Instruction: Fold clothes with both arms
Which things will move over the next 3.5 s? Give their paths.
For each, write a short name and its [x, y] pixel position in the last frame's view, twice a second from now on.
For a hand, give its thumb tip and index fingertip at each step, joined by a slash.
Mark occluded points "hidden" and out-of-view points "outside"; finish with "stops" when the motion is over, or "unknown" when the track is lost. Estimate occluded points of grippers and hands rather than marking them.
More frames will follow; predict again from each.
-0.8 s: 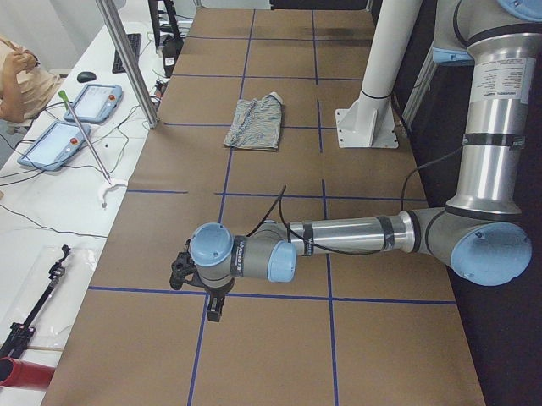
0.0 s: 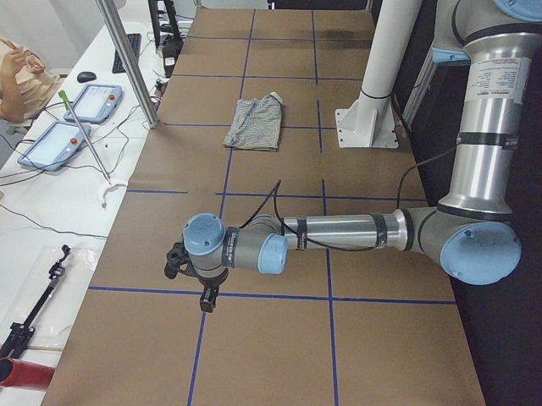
human hand: [20, 49]/[27, 57] [21, 50]/[28, 58] [23, 51]/[29, 60] [23, 50]/[30, 59] [23, 49]/[33, 58] [26, 50]/[36, 58] [31, 50]/[41, 58] [35, 51]/[45, 58]

